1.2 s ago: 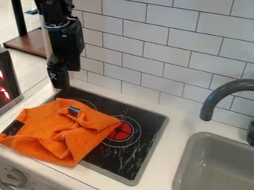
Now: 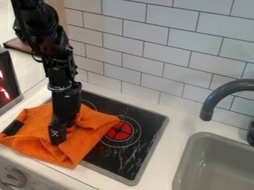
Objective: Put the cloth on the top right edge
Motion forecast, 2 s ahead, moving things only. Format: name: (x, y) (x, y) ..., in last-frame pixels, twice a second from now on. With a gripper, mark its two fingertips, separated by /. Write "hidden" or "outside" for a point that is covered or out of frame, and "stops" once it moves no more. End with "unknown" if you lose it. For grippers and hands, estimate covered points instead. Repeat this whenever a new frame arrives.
orange cloth: (59, 131) (62, 131) (97, 123) (120, 120) (129, 123)
black robot gripper: (59, 144)/(70, 126) (62, 143)/(73, 129) (98, 136)/(105, 128) (121, 133)/(126, 127) (128, 137)/(135, 125)

